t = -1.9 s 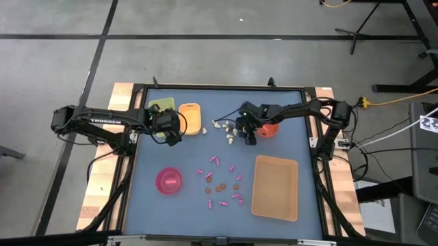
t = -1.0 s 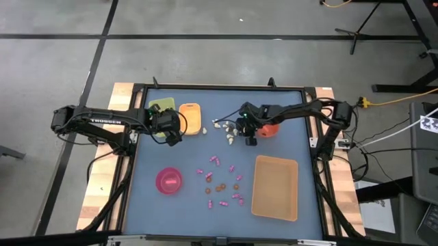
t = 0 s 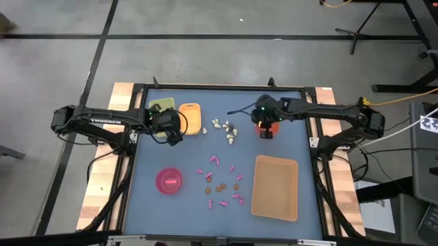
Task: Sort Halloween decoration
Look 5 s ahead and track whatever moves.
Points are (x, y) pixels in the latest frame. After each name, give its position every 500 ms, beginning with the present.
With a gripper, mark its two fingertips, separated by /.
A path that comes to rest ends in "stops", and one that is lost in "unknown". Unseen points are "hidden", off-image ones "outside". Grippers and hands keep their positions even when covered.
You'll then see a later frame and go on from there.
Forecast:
robot's left gripper: (172, 120)/(176, 125) (177, 118)/(181, 124) (187, 115)/(191, 121) (192, 112)/(195, 118) (200, 107)/(203, 114) (216, 104)/(218, 111) (221, 132)/(221, 138) (219, 150)/(219, 156) (216, 153)/(217, 159) (214, 156)/(215, 162) (214, 157)/(215, 161)

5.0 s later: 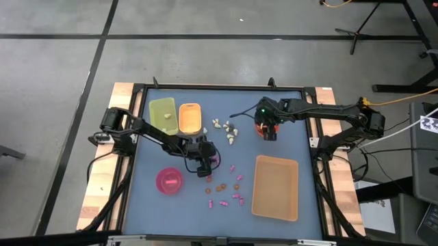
robot's left gripper: (214, 157)/(215, 161) (214, 159)/(214, 160) (209, 157)/(209, 158) (193, 173)/(193, 173) (173, 184)/(173, 185) (170, 181)/(170, 184) (172, 176)/(172, 183) stops
robot's right gripper: (261, 128)/(261, 118) (261, 128)/(261, 118) (261, 129)/(261, 119) (251, 127)/(254, 118) (236, 139)/(237, 129) (233, 164)/(232, 152) (230, 179)/(229, 167) (225, 188)/(223, 176) (223, 191)/(221, 180) stops

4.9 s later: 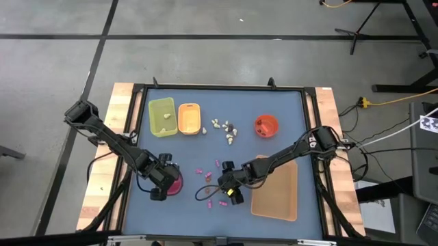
robot's left gripper: (173, 177)/(171, 185) (173, 177)/(171, 185) (173, 177)/(171, 185) (173, 177)/(171, 185) (175, 173)/(174, 181) (180, 174)/(179, 182) (182, 173)/(182, 181) (189, 171)/(188, 179) (201, 164)/(200, 172) (204, 158)/(203, 166) (204, 167)/(202, 175)
robot's right gripper: (223, 193)/(221, 182) (223, 192)/(221, 183) (223, 190)/(222, 186) (223, 188)/(222, 184) (235, 183)/(234, 178) (257, 180)/(256, 175) (263, 186)/(262, 181) (263, 189)/(262, 179) (262, 189)/(261, 178) (258, 192)/(257, 180) (255, 192)/(254, 180)

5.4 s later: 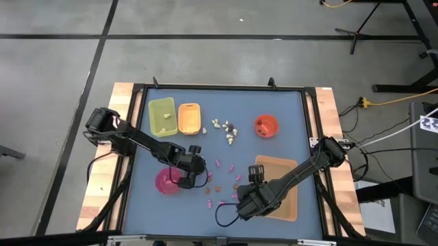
robot's left gripper: (202, 167)/(200, 174) (200, 167)/(199, 174) (200, 168)/(198, 173) (199, 170)/(199, 171) (199, 170)/(199, 171) (200, 168)/(200, 170) (197, 170)/(197, 172) (174, 174)/(174, 176) (166, 177)/(166, 178) stops
robot's right gripper: (254, 191)/(253, 180) (253, 192)/(252, 181) (253, 192)/(252, 181) (253, 192)/(252, 181) (253, 192)/(252, 181) (253, 192)/(252, 181) (253, 192)/(252, 180) (250, 180)/(247, 169) (242, 160)/(238, 150) (236, 145)/(235, 135) (234, 141)/(233, 131)

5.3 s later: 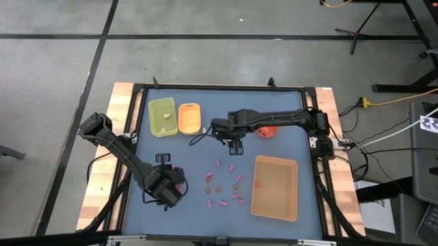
robot's left gripper: (170, 173)/(170, 179) (171, 174)/(172, 180) (172, 175)/(172, 181) (172, 175)/(172, 181) (172, 175)/(172, 181) (172, 175)/(172, 181) (172, 175)/(172, 181) (172, 175)/(172, 181) (175, 171)/(175, 177) (184, 162)/(183, 168) (200, 149)/(198, 155)
robot's right gripper: (232, 141)/(232, 131) (229, 130)/(229, 120) (230, 134)/(229, 125) (230, 134)/(229, 125) (231, 136)/(230, 127) (231, 135)/(230, 129) (231, 134)/(230, 130) (229, 132)/(228, 128) (233, 129)/(232, 125) (243, 129)/(243, 125) (262, 130)/(262, 125)

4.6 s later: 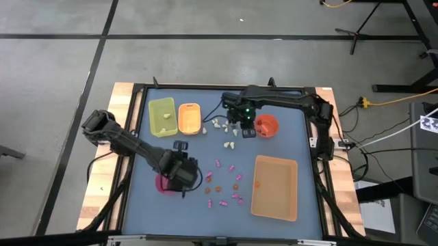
robot's left gripper: (186, 160)/(185, 166) (205, 146)/(204, 151) (221, 121)/(222, 127) (221, 110)/(222, 116) (221, 108)/(222, 115) (221, 116)/(221, 123) (220, 122)/(219, 129) (218, 124)/(217, 130) stops
robot's right gripper: (246, 129)/(245, 125) (264, 127)/(264, 123) (269, 129)/(269, 125) (266, 131)/(266, 123) (262, 130)/(263, 120) (265, 127)/(266, 117) stops

